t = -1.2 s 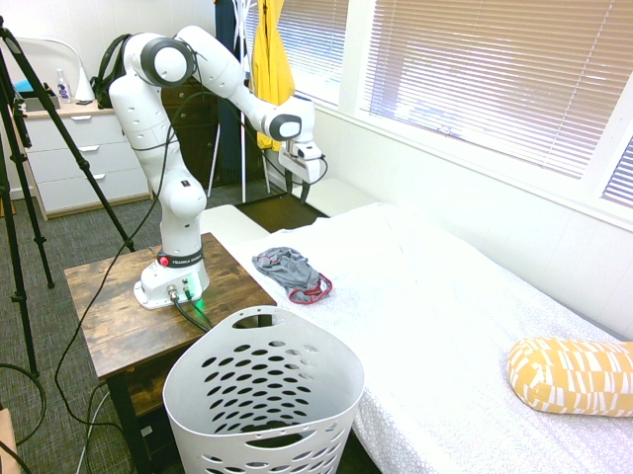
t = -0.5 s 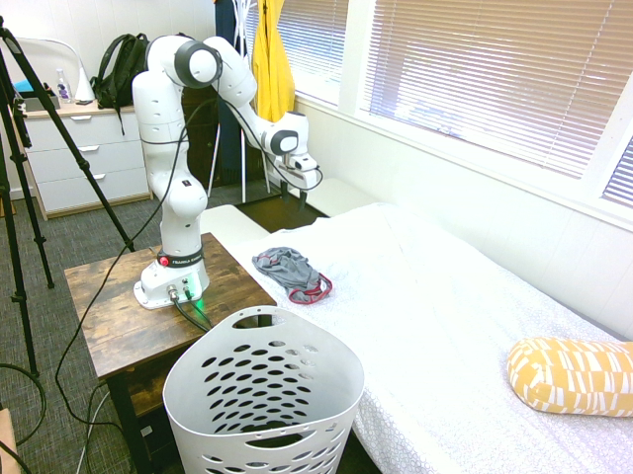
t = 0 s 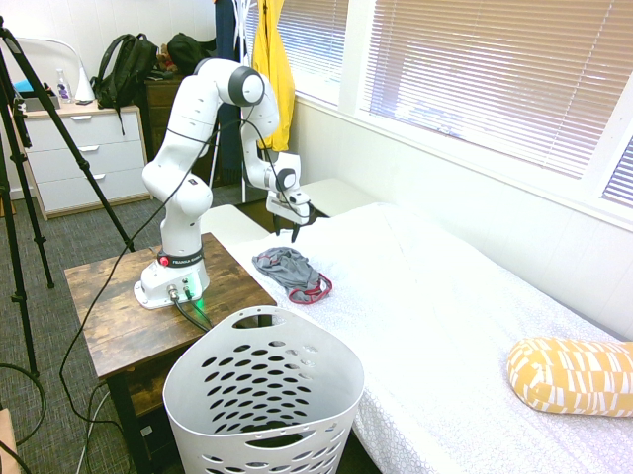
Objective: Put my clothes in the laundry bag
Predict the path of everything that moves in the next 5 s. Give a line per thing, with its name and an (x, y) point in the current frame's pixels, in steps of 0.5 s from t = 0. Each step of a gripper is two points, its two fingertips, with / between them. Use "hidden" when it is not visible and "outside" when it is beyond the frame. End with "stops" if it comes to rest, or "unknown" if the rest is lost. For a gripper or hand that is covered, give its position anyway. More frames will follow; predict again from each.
gray garment with red trim: (292, 274) (292, 275) (293, 277) (294, 278) (300, 269) (306, 260) (315, 240) (321, 204) (288, 241) (261, 316) (254, 396)
gripper: (294, 241)/(280, 235) (291, 259)/(278, 254) (292, 268)/(279, 264) (293, 275)/(282, 272) (292, 276)/(285, 274) (301, 259)/(299, 258) (321, 223)/(318, 223) (333, 172)/(330, 172) (298, 208)/(294, 208) (248, 312)/(245, 312) (262, 362)/(256, 359)

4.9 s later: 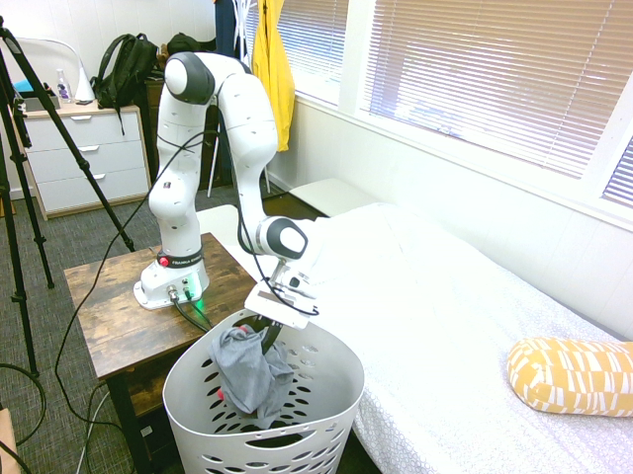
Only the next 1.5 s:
gray garment with red trim: (252, 376) (261, 452) hidden hidden
gripper: (257, 354)/(254, 352) (277, 361)/(267, 354) (342, 285)/(328, 277) (345, 216)/(333, 209)

